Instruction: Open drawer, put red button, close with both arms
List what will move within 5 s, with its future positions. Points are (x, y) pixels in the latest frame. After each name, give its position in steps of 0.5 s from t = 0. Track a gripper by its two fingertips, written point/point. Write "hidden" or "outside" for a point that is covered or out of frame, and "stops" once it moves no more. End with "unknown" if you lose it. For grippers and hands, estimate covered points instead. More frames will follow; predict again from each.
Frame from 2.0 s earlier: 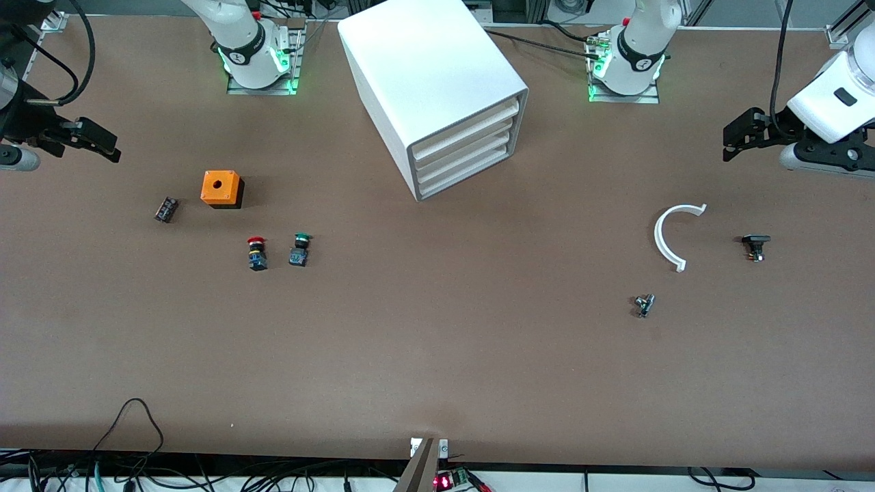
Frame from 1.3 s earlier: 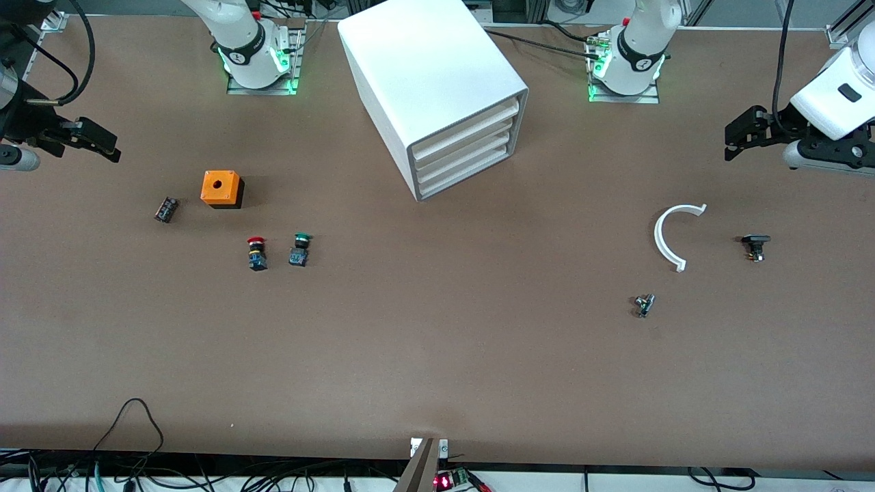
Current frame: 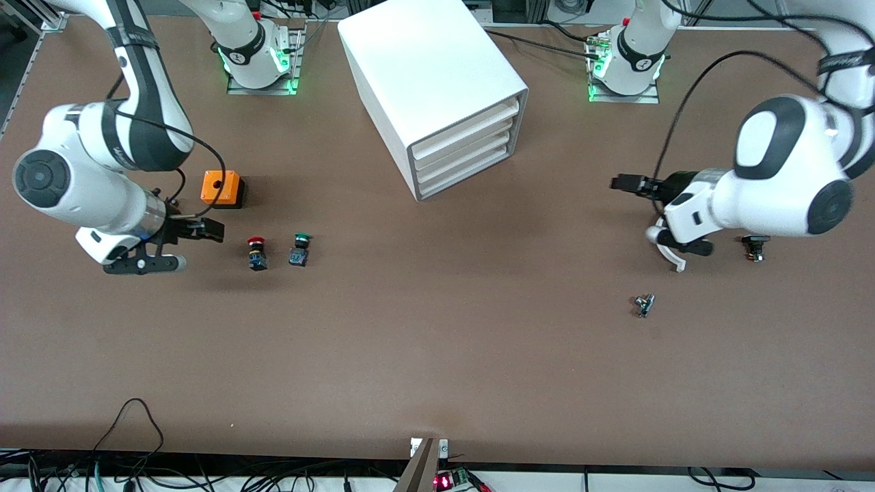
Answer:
red push button: (257, 253) (257, 253) (257, 253) (257, 253) (257, 253) (257, 253) (256, 257) (268, 275) (340, 259) (408, 228) (457, 188)
white drawer: (444, 111) (444, 111) (444, 111) (444, 111) (444, 111) (477, 161) (487, 177) stops
robot's left gripper: (614, 183)/(648, 194) (539, 176)/(564, 182) (480, 151)/(504, 159) (472, 137)/(493, 147) (473, 140)/(483, 145) (518, 197)/(526, 200) (540, 230)/(561, 234) (655, 228)/(683, 237) (732, 177)/(783, 176) (733, 183)/(786, 176) (735, 188)/(787, 180)
robot's right gripper: (176, 240)/(218, 238) (212, 260)/(251, 257) (224, 264)/(261, 261) (235, 262)/(270, 257) (239, 259)/(272, 252) (251, 258)/(264, 256) (249, 272)/(262, 268) (261, 281)/(274, 272) (338, 269)/(346, 255) (426, 237)/(428, 222) (466, 193)/(464, 180)

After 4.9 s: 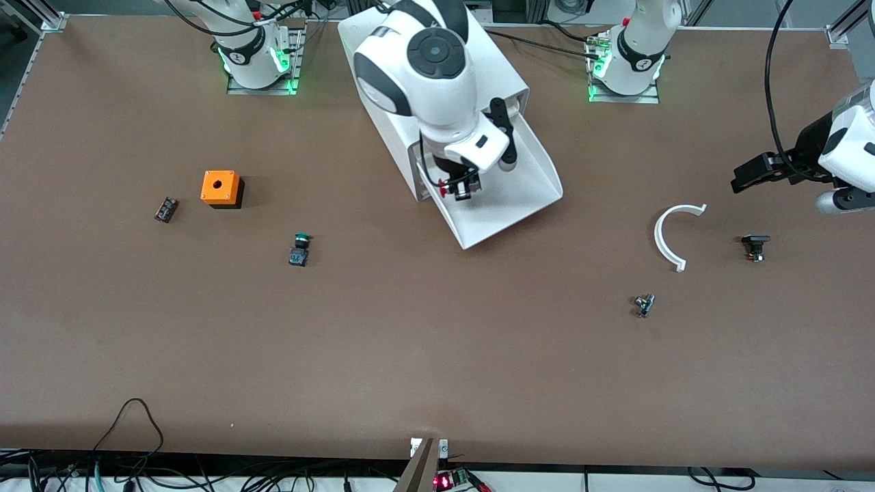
red push button: (455, 189) (473, 179) (481, 178) (482, 176) (482, 174) (483, 174) (483, 174) (480, 172) hidden hidden hidden
white drawer: (487, 178) (487, 178) (487, 178) (487, 178) (487, 178) (487, 178) (487, 178) (485, 176) (456, 130) (444, 111) (444, 111)
robot's left gripper: (735, 188)/(787, 180) (735, 188)/(787, 181) (735, 188)/(787, 181) (735, 188)/(787, 181) (727, 192)/(779, 185) (628, 241)/(670, 232) (561, 243)/(596, 231) (519, 229)/(554, 222) (481, 186)/(517, 186) (469, 161)/(505, 165) (511, 208)/(550, 205)
robot's right gripper: (463, 196)/(461, 182) (478, 185)/(474, 172) (483, 183)/(478, 169) (491, 194)/(482, 163) (465, 196)/(464, 155) (345, 252)/(381, 217) (259, 266)/(309, 260) (169, 262)/(216, 273) (93, 234)/(143, 250) (43, 206)/(95, 220) (47, 201)/(99, 211)

